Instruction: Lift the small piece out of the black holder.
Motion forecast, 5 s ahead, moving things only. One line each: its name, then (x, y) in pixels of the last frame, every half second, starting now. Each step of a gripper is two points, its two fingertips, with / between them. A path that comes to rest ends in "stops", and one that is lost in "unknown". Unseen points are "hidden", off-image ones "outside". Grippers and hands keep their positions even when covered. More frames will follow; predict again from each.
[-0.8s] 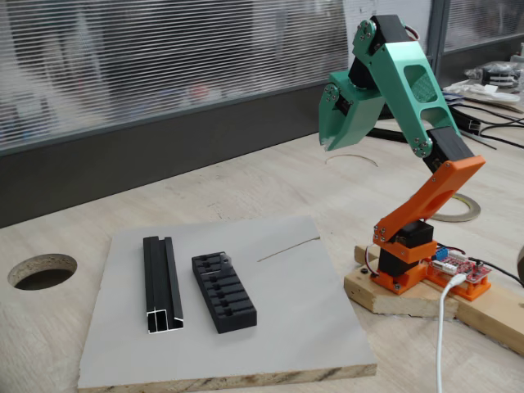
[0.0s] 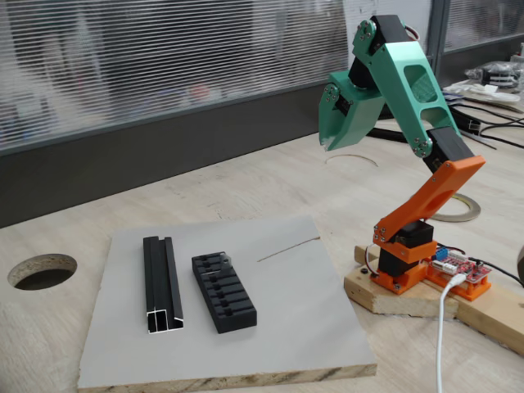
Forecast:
gripper: (351, 160)/(350, 159) (351, 160)/(350, 159) (351, 160)/(350, 159) (352, 162)/(351, 160) (296, 191)/(295, 190) (263, 203)/(262, 202) (269, 225)/(269, 223) (269, 224)/(269, 223) (268, 226)/(262, 215) (269, 249)/(267, 238) (253, 265)/(252, 252)

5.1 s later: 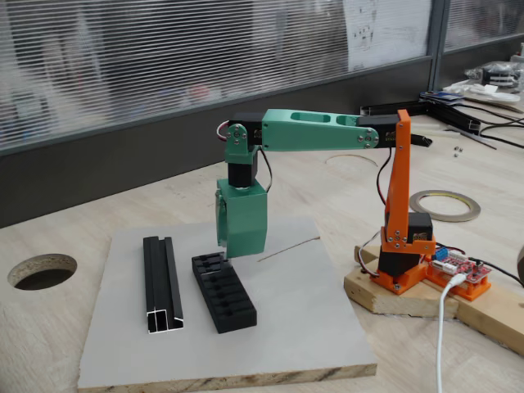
small metal bracket: (222, 268) (222, 268) (222, 268) (222, 268) (222, 268) (222, 268) (222, 270) (222, 274) (221, 264) (219, 229) (215, 192)
gripper: (254, 268)/(252, 255) (253, 275)/(251, 263) (256, 280)/(250, 268) (257, 279)/(251, 268) (257, 279)/(251, 268) (258, 281)/(252, 269) (258, 281)/(254, 273) (257, 279)/(256, 278) (252, 267)/(251, 266) (244, 232)/(243, 231) (236, 198)/(236, 197)

